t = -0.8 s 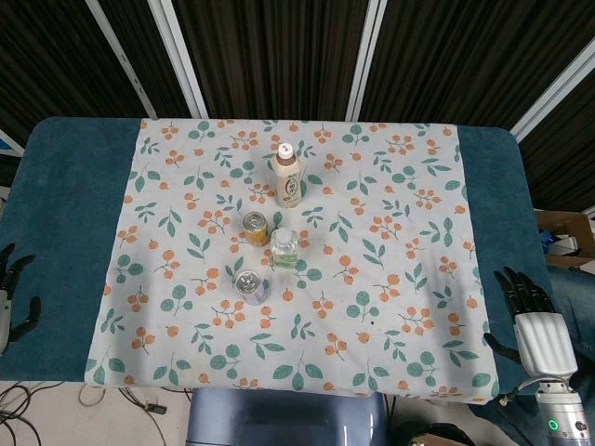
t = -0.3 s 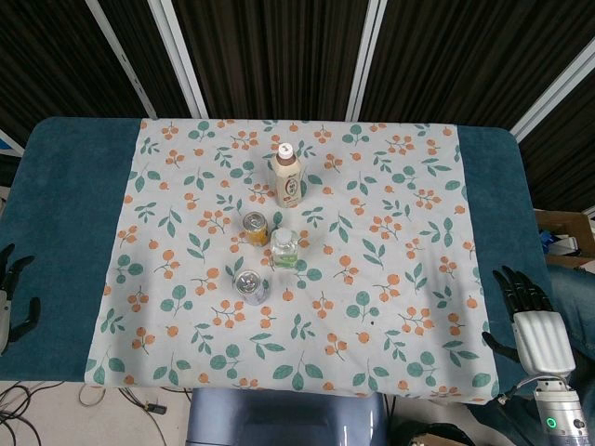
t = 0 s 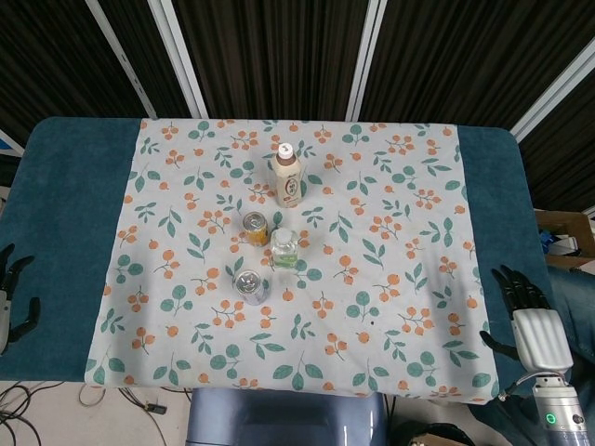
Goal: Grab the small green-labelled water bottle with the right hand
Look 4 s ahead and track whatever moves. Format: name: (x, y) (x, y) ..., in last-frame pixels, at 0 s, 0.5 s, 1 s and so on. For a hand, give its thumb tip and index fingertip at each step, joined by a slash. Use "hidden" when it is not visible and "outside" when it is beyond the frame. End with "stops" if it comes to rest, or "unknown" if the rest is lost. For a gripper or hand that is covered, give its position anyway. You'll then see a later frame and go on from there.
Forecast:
small green-labelled water bottle: (284, 248) (284, 248) (284, 248) (284, 248) (284, 248) (284, 248) (281, 251) (302, 238) (364, 224)
right robot hand: (481, 332)/(492, 269) (460, 318)/(474, 253) (400, 285)/(406, 221) (340, 273)/(343, 220) (309, 270)/(311, 230) (294, 267)/(297, 234) (285, 264)/(296, 243) (303, 250)/(318, 234) (366, 237)/(382, 218)

